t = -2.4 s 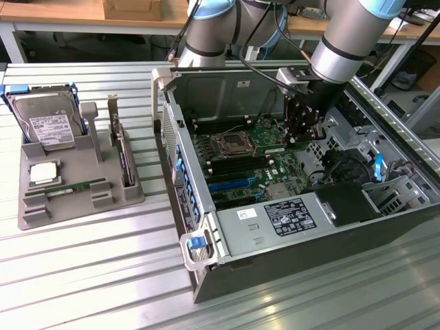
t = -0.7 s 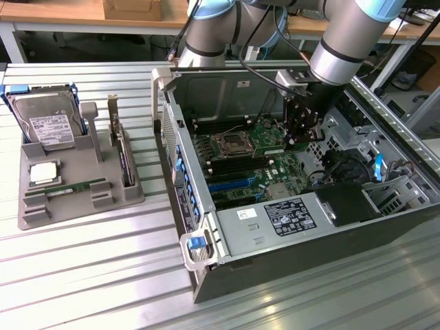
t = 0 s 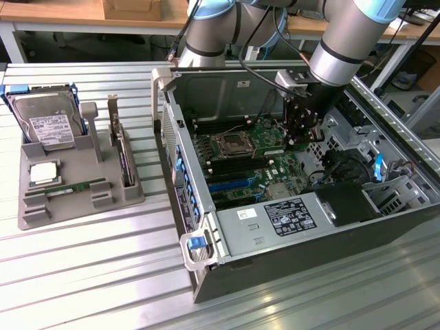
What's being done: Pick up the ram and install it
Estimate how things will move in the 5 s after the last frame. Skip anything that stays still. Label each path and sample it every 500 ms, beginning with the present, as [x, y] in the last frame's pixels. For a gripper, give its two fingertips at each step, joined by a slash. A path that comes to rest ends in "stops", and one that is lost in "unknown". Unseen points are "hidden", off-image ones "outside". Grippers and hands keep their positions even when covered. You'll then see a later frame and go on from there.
green RAM stick: [279, 151] [279, 151] [279, 151] [278, 151] [278, 152] [273, 153] [261, 154] [250, 156] [245, 159] [242, 161] [242, 161]
gripper: [285, 146]/[285, 147] [285, 147]/[285, 148] [284, 147]/[285, 148] [284, 148]/[285, 148] [284, 148]/[284, 149] [280, 148]/[281, 149] [266, 150]/[266, 151] [254, 152]/[254, 153] [250, 155]/[250, 156] stops

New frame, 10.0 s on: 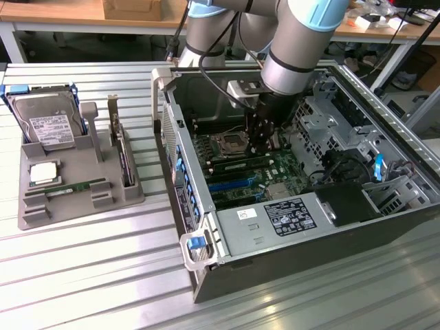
gripper: [249, 154]/[249, 155] [255, 154]/[255, 154] [263, 153]/[263, 153] [267, 154]/[267, 154] [269, 154]/[269, 154] [271, 152]/[271, 152] [281, 150]/[281, 150] [287, 143]/[287, 143] [291, 135]/[291, 135] [290, 135]/[290, 135] [278, 144]/[279, 144]

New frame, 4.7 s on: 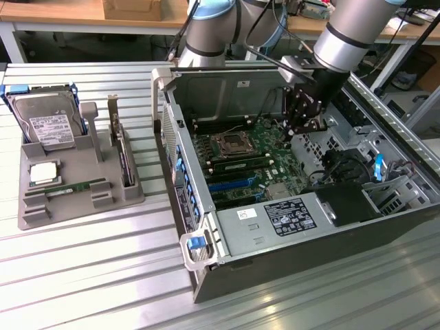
gripper: [285, 138]/[285, 138] [274, 148]/[274, 148] [270, 154]/[270, 154] [268, 157]/[268, 157] [268, 153]/[268, 153] [245, 156]/[245, 156] [225, 159]/[225, 159] [219, 161]/[219, 161] [218, 163]/[218, 163] [222, 159]/[222, 159] [242, 156]/[242, 156]

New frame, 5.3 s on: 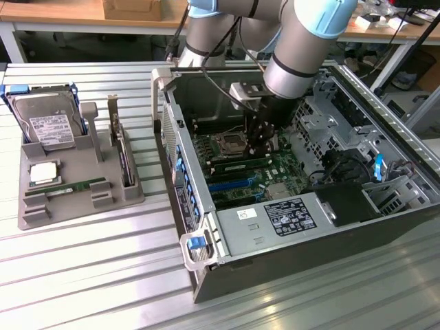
gripper: [250, 155]/[250, 155] [264, 152]/[264, 152] [273, 149]/[273, 149] [279, 141]/[279, 141] [286, 138]/[287, 138] stops

